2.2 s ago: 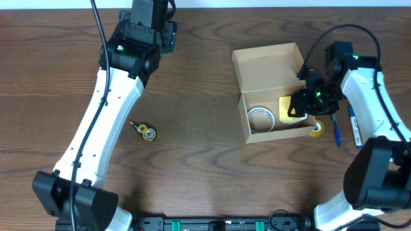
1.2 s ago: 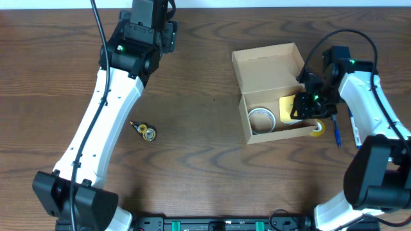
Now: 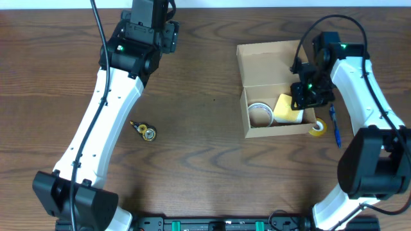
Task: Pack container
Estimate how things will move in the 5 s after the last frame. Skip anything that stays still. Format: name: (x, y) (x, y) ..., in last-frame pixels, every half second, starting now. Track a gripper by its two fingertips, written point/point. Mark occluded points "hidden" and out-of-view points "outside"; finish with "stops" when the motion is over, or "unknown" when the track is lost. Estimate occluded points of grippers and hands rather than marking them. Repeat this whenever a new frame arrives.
yellow sticky note pad: (288, 109) (288, 109) (288, 110) (288, 108) (288, 101) (288, 101) (287, 101) (287, 102) stops
robot's left gripper: (135, 19)/(166, 26) (135, 19)/(166, 26) (138, 19)/(169, 27) (139, 18)/(170, 27) (141, 19)/(172, 27) (134, 18)/(165, 26) (136, 19)/(167, 26) (136, 18)/(167, 26) (140, 19)/(170, 27) (150, 22)/(178, 30) (151, 22)/(179, 30)
robot's right gripper: (294, 108)/(303, 107) (302, 111)/(309, 110) (292, 114)/(300, 112) (292, 109)/(293, 109) (285, 89)/(287, 88) (289, 101)/(292, 101) (288, 102)/(291, 101) (289, 104)/(293, 103) (299, 101)/(309, 99) (292, 108)/(292, 108) (259, 112)/(259, 112)

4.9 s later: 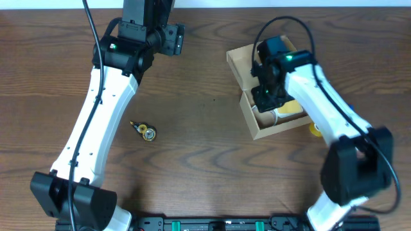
open cardboard box: (271, 89) (263, 89) (265, 85) (266, 81) stops
yellow sticky note pad: (287, 103) (277, 103) (277, 102) stops
white tape ring: (264, 116) (257, 117) (253, 112) (250, 106) stops
robot's left gripper: (150, 22)/(179, 30) (145, 20)/(174, 28) (147, 22)/(176, 30) (154, 24)/(183, 33) (154, 28)/(181, 37) (148, 49)/(167, 54) (138, 94)/(153, 92) (139, 124)/(153, 114) (136, 134)/(151, 118) (130, 140)/(144, 123) (140, 138)/(153, 125)
robot's right gripper: (266, 107)/(266, 107) (242, 104)/(242, 104) (239, 89)/(239, 89) (241, 81)/(241, 81) (290, 67)/(290, 67) (319, 89)/(319, 89) (342, 87)/(343, 87) (339, 86)/(341, 86) (333, 85)/(335, 85) stops

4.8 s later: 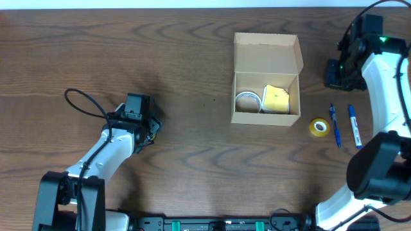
black and yellow correction tape dispenser: (145, 131) hidden hidden hidden hidden hidden (143, 131) (151, 120) (165, 104) (176, 105) (176, 105)
robot's left gripper: (139, 139)/(153, 123) (141, 138)/(154, 126) (138, 148)/(154, 137) (136, 138)/(154, 130) (133, 138)/(155, 133) (136, 134)/(153, 130) (139, 129)/(151, 127) (138, 111)/(151, 109) (150, 80)/(165, 80) (156, 85)/(171, 86) (159, 98)/(170, 92)

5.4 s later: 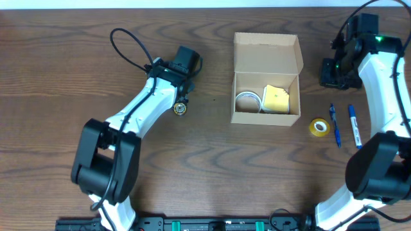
black and yellow correction tape dispenser: (176, 105) (176, 105) (178, 104) (182, 104) (184, 101) (189, 77) (226, 77) (241, 79) (251, 80) hidden hidden
robot's left gripper: (168, 95)/(179, 86) (167, 105)/(181, 94) (166, 106)/(181, 95) (174, 104)/(181, 100) (176, 102)/(183, 97) (183, 70)/(192, 68) (221, 64)/(230, 65) (237, 73)/(246, 75) (245, 71)/(254, 73) (249, 76)/(258, 80) (247, 84)/(255, 89)
robot's right gripper: (325, 83)/(328, 83) (325, 83)/(328, 83) (325, 84)/(328, 85) (325, 85)/(328, 85) (325, 85)/(328, 85) (325, 84)/(328, 85) (325, 84)/(327, 85) (321, 84)/(324, 84) (316, 83)/(319, 83) stops

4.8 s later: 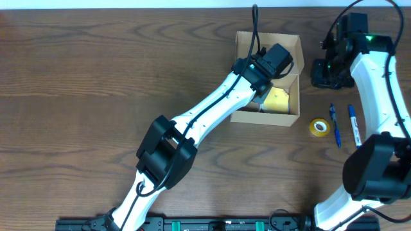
robot's left gripper: (244, 85)/(252, 90) (248, 80)/(257, 83) (244, 91)/(252, 92) (244, 90)/(252, 92) (239, 88)/(261, 92) (255, 63)/(276, 72) (212, 31)/(235, 43) outside/(171, 4) outside/(174, 8) outside/(176, 9) outside/(178, 10)
robot's right gripper: (317, 83)/(320, 84) (317, 83)/(320, 84) (317, 83)/(320, 84) (317, 83)/(320, 84) (317, 83)/(320, 84) (319, 84)/(323, 84) (319, 110)/(323, 111) (315, 126)/(320, 128) (316, 123)/(323, 126) (313, 119)/(321, 123) (312, 127)/(312, 127)

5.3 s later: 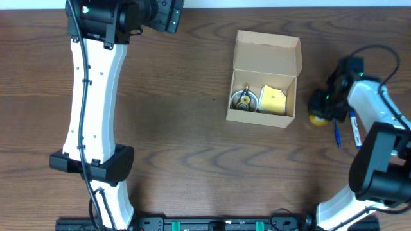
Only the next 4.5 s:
small yellow tape roll: (319, 117) (305, 115) (292, 113) (279, 110) (278, 117) (277, 123) stops
robot's left gripper: outside/(178, 10) outside/(178, 9) outside/(177, 9) outside/(177, 11) outside/(178, 11) outside/(179, 11) outside/(180, 11) outside/(180, 10) outside/(169, 7) outside/(169, 7)
robot's right gripper: (314, 113)/(315, 114) (328, 71)/(330, 71) (278, 83)/(280, 83) (273, 115)/(276, 114) (267, 119)/(286, 117) (310, 84)/(335, 88) (313, 120)/(336, 126) (316, 120)/(340, 122) (325, 117)/(347, 120) (323, 123)/(338, 125)

